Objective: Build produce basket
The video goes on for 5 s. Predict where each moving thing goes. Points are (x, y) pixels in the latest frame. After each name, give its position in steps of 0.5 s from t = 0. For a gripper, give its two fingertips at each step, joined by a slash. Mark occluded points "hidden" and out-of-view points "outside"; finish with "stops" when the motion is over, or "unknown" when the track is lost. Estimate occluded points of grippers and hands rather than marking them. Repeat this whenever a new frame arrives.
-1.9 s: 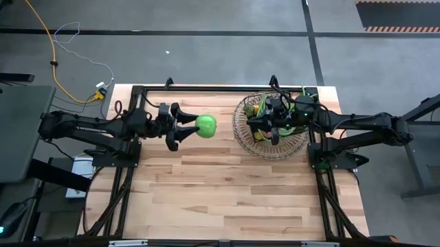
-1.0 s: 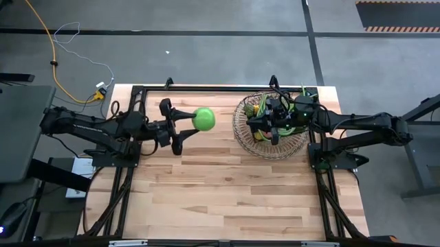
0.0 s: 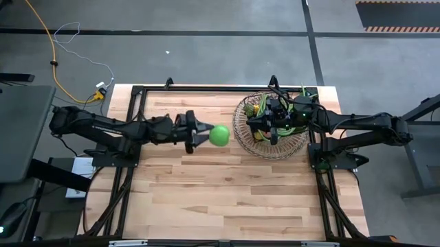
green apple: (219, 136) (222, 131) (224, 117) (216, 126) (205, 142) (200, 150) (201, 150) (201, 152) (203, 148) (207, 137) (197, 105)
robot's left gripper: (212, 135)/(213, 127) (215, 135)/(216, 128) (218, 107)/(219, 113) (212, 110)/(215, 121) (205, 109)/(210, 119) (195, 125)/(199, 135) (197, 138)/(201, 150) (201, 143)/(205, 155) (200, 144)/(203, 156) (205, 133)/(208, 143) (192, 97)/(193, 106)

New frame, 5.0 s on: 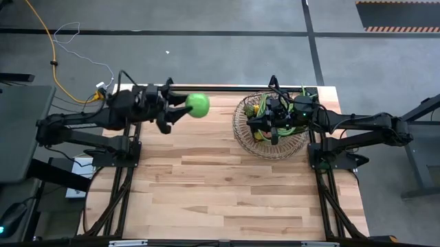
green apple: (197, 105) (198, 113) (217, 112) (253, 110) (264, 111) (271, 110) stops
robot's left gripper: (192, 97)/(193, 106) (194, 106)/(192, 115) (207, 104)/(209, 113) (252, 103)/(256, 114) (267, 100)/(272, 111) (266, 100)/(272, 113) (231, 79)/(236, 93) (195, 109)/(194, 118) (186, 126)/(186, 127) (181, 133)/(181, 133) (168, 137)/(168, 137)
robot's right gripper: (246, 123)/(246, 123) (246, 123)/(246, 123) (250, 111)/(250, 111) (261, 102)/(261, 102) (261, 102)/(261, 102) (260, 103)/(260, 103) (255, 106)/(255, 106) (249, 113)/(249, 113) stops

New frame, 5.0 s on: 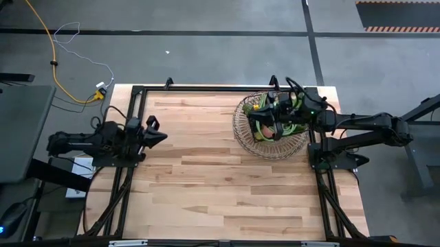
robot's left gripper: (168, 137)/(168, 137) (171, 145)/(171, 145) (172, 151)/(172, 152) stops
robot's right gripper: (248, 114)/(248, 114) (247, 117)/(247, 117) (250, 129)/(250, 129) (267, 144)/(267, 144) (279, 146)/(279, 146) (276, 139)/(276, 139) stops

